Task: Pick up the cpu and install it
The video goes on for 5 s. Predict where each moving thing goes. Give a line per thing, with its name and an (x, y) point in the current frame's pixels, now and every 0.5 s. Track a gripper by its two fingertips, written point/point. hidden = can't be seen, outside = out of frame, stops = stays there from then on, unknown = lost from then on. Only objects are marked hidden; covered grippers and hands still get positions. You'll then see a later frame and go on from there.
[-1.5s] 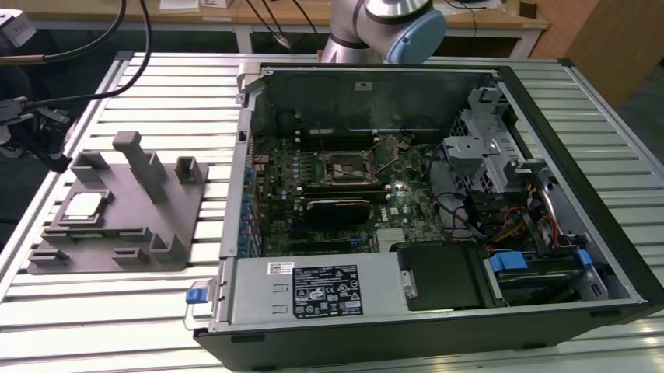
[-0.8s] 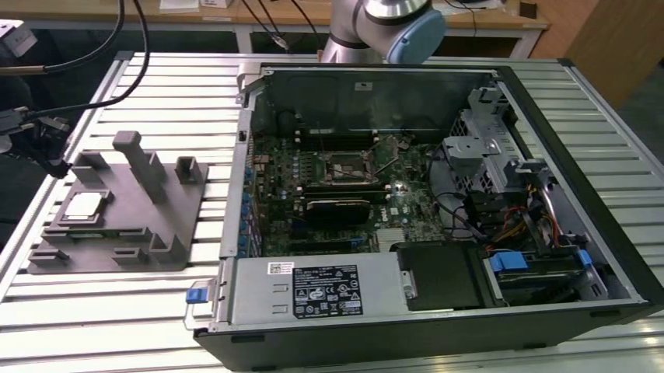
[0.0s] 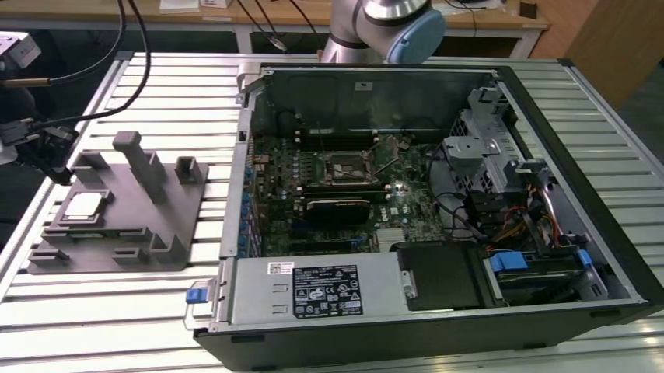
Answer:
gripper: (66, 178)/(66, 178) (70, 182)/(69, 182) (72, 186)/(72, 186) (75, 190)/(75, 190) (78, 194)/(77, 194) (79, 197)/(79, 197) (81, 200)/(80, 200) (83, 202)/(83, 202) (84, 203)/(84, 203) stops

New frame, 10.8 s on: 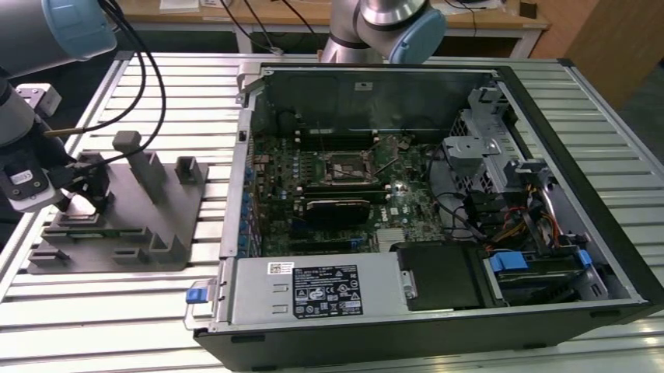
silver square CPU chip: (83, 205) (83, 205) (82, 204) (78, 201) (72, 196) (66, 191) (60, 185) (54, 179) (47, 173) (41, 166) (35, 159)
gripper: (102, 205)/(70, 206) (101, 205)/(72, 206) (101, 205)/(72, 206) (98, 202)/(68, 202) (94, 197)/(64, 198) (89, 191)/(58, 192) (84, 185)/(52, 186) (79, 179)/(47, 180) (73, 172)/(40, 172) (67, 165)/(33, 166) (62, 159)/(27, 160)

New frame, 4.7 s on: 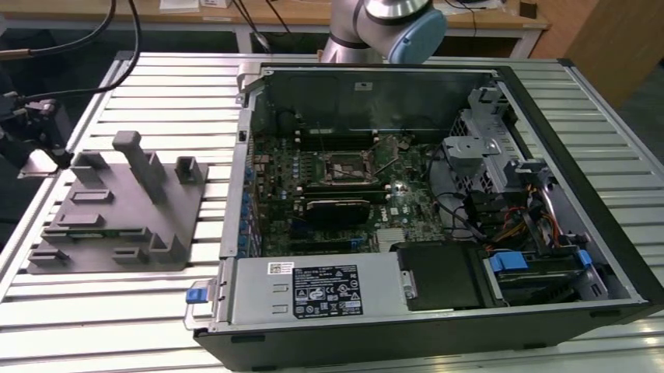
silver square CPU chip: (38, 163) (33, 157) (27, 151) (22, 145) (16, 139) (10, 131) (3, 122) (0, 112) (0, 107) hidden hidden
gripper: (66, 163)/(31, 164) (61, 157)/(25, 157) (57, 152)/(21, 153) (52, 146)/(16, 147) (47, 139)/(9, 140) (40, 131)/(2, 132) (33, 123)/outside (25, 113)/outside (17, 102)/outside (13, 97)/outside (12, 96)/outside

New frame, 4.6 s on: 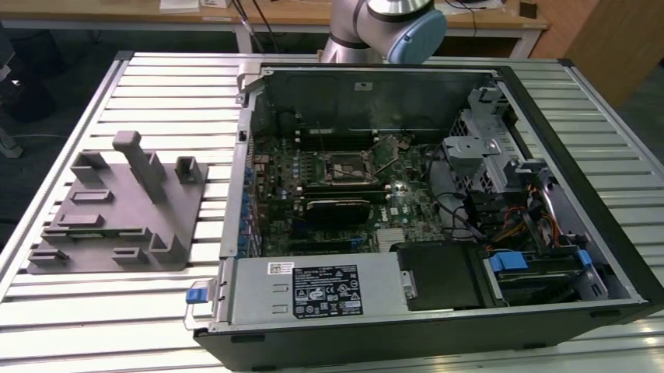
silver square CPU chip: hidden hidden hidden hidden (7, 94) (21, 94) (35, 94) (49, 94) (63, 93) (79, 93) (95, 92)
gripper: (12, 96)/outside (12, 96)/outside (15, 96)/outside (26, 96)/outside (38, 95)/outside (53, 95)/(11, 96) (67, 95)/(26, 96) (80, 95)/(39, 96) (93, 94)/(52, 95) (109, 94)/(69, 95) (124, 94)/(83, 95)

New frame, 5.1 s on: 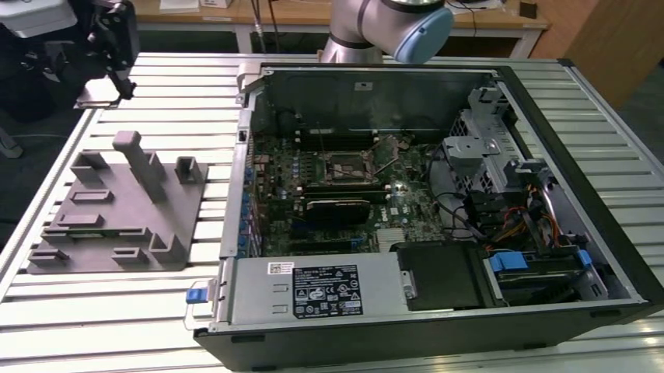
silver square CPU chip: (99, 92) (115, 92) (131, 91) (148, 90) (164, 89) (179, 88) (194, 86) (209, 85) (224, 87) (240, 88) (256, 90)
gripper: (127, 93)/(86, 95) (141, 93)/(101, 94) (157, 92)/(117, 93) (173, 92)/(133, 93) (189, 91)/(150, 92) (205, 90)/(166, 91) (217, 88)/(179, 89) (232, 87)/(194, 88) (246, 86)/(208, 87) (260, 87)/(223, 88) (277, 91)/(240, 91)

